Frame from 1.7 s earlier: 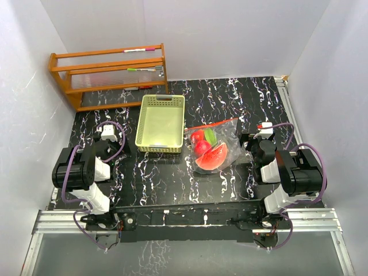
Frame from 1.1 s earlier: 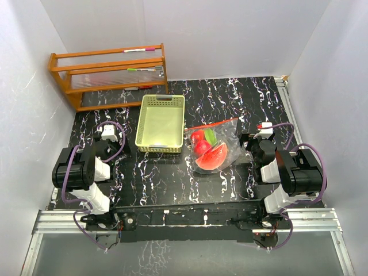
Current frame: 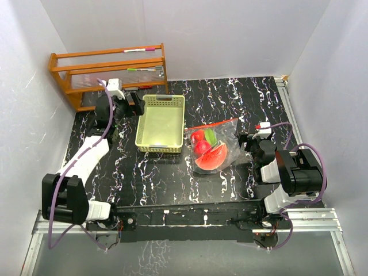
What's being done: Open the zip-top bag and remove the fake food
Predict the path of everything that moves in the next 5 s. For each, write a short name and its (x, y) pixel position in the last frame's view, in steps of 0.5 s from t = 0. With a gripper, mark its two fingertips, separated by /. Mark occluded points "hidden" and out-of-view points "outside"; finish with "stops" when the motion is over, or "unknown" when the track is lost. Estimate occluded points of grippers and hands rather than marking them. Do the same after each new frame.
light green plastic basket: (161, 124) (161, 124) (161, 124) (155, 124) (149, 125) (149, 125) (149, 125) (148, 125) (142, 127) (127, 133) (122, 135)
robot's left gripper: (125, 103)/(144, 102) (133, 124)/(146, 123) (137, 126)/(139, 126) (131, 127)/(132, 127) (115, 125)/(133, 122) (135, 112)/(155, 111) (158, 124)/(172, 124) (167, 126)/(169, 126) (161, 130)/(162, 130) (145, 137)/(146, 137) (140, 137)/(145, 137)

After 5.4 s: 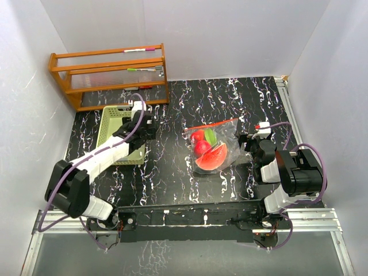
clear zip-top bag with orange zipper: (213, 145) (214, 145) (214, 145) (214, 145) (214, 145) (209, 141) (205, 142) (212, 144) (214, 145) stops
robot's left gripper: (132, 133)/(148, 132) (127, 131)/(147, 126) (133, 134)/(153, 130) (131, 132)/(151, 127) (132, 138)/(151, 133) (140, 137)/(158, 132) (142, 136)/(161, 132) (145, 138)/(162, 134) (159, 142)/(174, 134) (176, 137)/(186, 126) (185, 132)/(186, 131)
robot's right gripper: (238, 135)/(257, 134) (238, 120)/(255, 121) (227, 124)/(240, 127) (229, 119)/(242, 124) (229, 125)/(231, 126) (221, 111)/(222, 111) (205, 103)/(206, 103) (205, 108)/(221, 106) (207, 123)/(224, 122) (216, 124)/(234, 124) (220, 128)/(238, 128)

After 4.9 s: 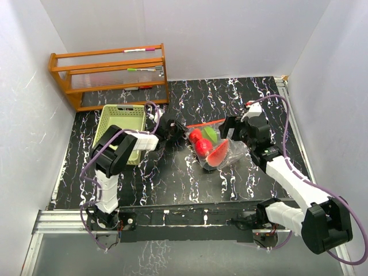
clear zip-top bag with orange zipper: (214, 144) (215, 144) (207, 137) (200, 145) (197, 151) stops
red toy pepper: (195, 136) (198, 135) (201, 125) (202, 135) (203, 148) (202, 151) stops
red toy apple: (204, 147) (205, 148) (194, 143) (188, 147) (186, 154) (182, 152) stops
toy watermelon slice: (217, 154) (217, 156) (200, 152) (194, 157) (190, 163) (185, 162) stops
green toy starfruit: (210, 135) (210, 136) (208, 135) (206, 142) (207, 154) (204, 158) stops
robot's left gripper: (184, 132)/(187, 129) (189, 126)/(190, 126) (196, 110)/(197, 110) (197, 131)/(198, 131) (199, 126)/(199, 127) (199, 129)/(199, 130) stops
robot's right gripper: (220, 126)/(238, 126) (221, 132)/(239, 132) (218, 132)/(235, 131) (209, 130)/(217, 124) (205, 127)/(208, 122) (201, 128)/(203, 123) (195, 129)/(197, 123) (194, 124)/(197, 120) (194, 125)/(197, 120) (194, 127)/(196, 123) (195, 128)/(196, 125)

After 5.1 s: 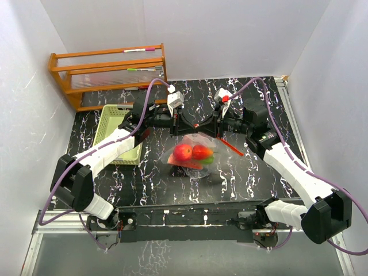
clear zip-top bag with orange zipper: (200, 151) (199, 152) (188, 138) (180, 132) (181, 132) (184, 136) (186, 139) (186, 140) (186, 140) (186, 141) (197, 133)
red toy pepper: (202, 152) (201, 152) (189, 140) (180, 137) (184, 140) (191, 145) (198, 149) (200, 150) (200, 151) (199, 152) (207, 143)
red toy apple: (182, 152) (182, 152) (175, 136) (166, 133) (168, 133) (173, 139) (177, 143) (178, 144) (178, 145) (177, 146) (192, 139)
toy watermelon slice: (185, 162) (184, 162) (176, 147) (171, 146) (174, 147) (174, 147) (173, 146) (173, 146) (173, 146) (172, 147) (187, 142)
green toy starfruit: (205, 159) (204, 159) (195, 148) (187, 147) (191, 148) stops
robot's left gripper: (198, 130)/(198, 131) (197, 129)/(197, 130) (179, 110)/(179, 111) (164, 102)/(164, 102) (163, 104)/(164, 104) (170, 115)/(171, 115) (174, 119)/(174, 120) (174, 120)/(174, 120) (174, 120)/(174, 120) (174, 122)/(174, 122) (169, 119)/(173, 122)
robot's right gripper: (195, 127)/(196, 126) (196, 128)/(197, 126) (200, 134)/(201, 132) (208, 141)/(209, 139) (206, 144)/(213, 136) (205, 136)/(212, 130) (203, 131)/(205, 129) (201, 133)/(203, 130) (198, 136)/(202, 133) (199, 136)/(199, 135) (208, 123)/(209, 122)

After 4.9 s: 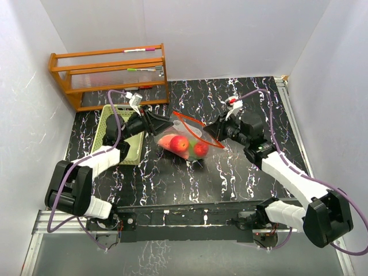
clear zip-top bag with orange zipper: (189, 137) (228, 116) (217, 136) (217, 137) (219, 137) (221, 138) (221, 139) stops
red toy pepper: (201, 149) (232, 123) (227, 146) (226, 147) (225, 147) (227, 149) (228, 149) (229, 150) (229, 151) (228, 152) (225, 150)
red toy apple: (179, 144) (237, 123) (222, 132) (221, 133) (218, 134) (218, 134) (219, 134) (221, 135) (221, 135) (221, 136) (221, 138)
toy watermelon slice: (173, 146) (237, 126) (220, 128) (224, 129) (224, 129) (223, 129) (223, 130) (224, 130) (225, 131) stops
green toy starfruit: (193, 148) hidden hidden hidden hidden (235, 151) (235, 151) hidden hidden hidden hidden
robot's left gripper: (170, 119)/(173, 122) (166, 113)/(170, 116) (175, 118)/(178, 120) (194, 135)/(199, 139) (205, 137)/(210, 140) (213, 143)/(220, 146) (214, 144)/(227, 151) (218, 148)/(232, 155) (225, 150)/(230, 154) (226, 152)/(230, 154) (223, 154)/(226, 157)
robot's right gripper: (204, 127)/(205, 127) (234, 99)/(236, 99) (218, 134)/(220, 133) (217, 130)/(218, 130) (218, 129)/(219, 129) (216, 131)/(217, 131) (215, 130)/(217, 130) (214, 135)/(215, 134) (215, 137)/(216, 137) (217, 138)/(219, 138) (223, 138)/(224, 138)

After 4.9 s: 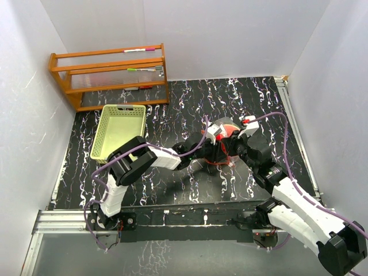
clear zip-top bag with orange zipper: (223, 141) (218, 143) (216, 142) (214, 142) (214, 142) (214, 143) (214, 143) (216, 141) (217, 141) stops
red toy pepper: (226, 151) (218, 147) (200, 143) (149, 126) (131, 124) (132, 129) stops
red toy apple: (221, 138) (217, 140) (214, 141) stops
toy watermelon slice: (228, 132) (221, 135) (219, 133) (218, 132) (217, 132) (217, 132) (217, 132) (219, 132) stops
robot's left gripper: (224, 154)/(227, 157) (215, 148)/(219, 151) (192, 144)/(197, 147) (141, 128)/(146, 127) (126, 133)/(130, 131) (124, 128)/(138, 120) (176, 131)/(186, 132) (199, 145)/(205, 147) (209, 143)/(212, 143) (208, 148)/(213, 149) (202, 142)/(218, 146)
robot's right gripper: (222, 138)/(223, 138) (223, 140)/(224, 140) (221, 140)/(222, 140) (218, 140)/(219, 140) (216, 142)/(218, 142) (216, 142)/(217, 142) (213, 142)/(214, 142) (212, 134)/(213, 134) stops

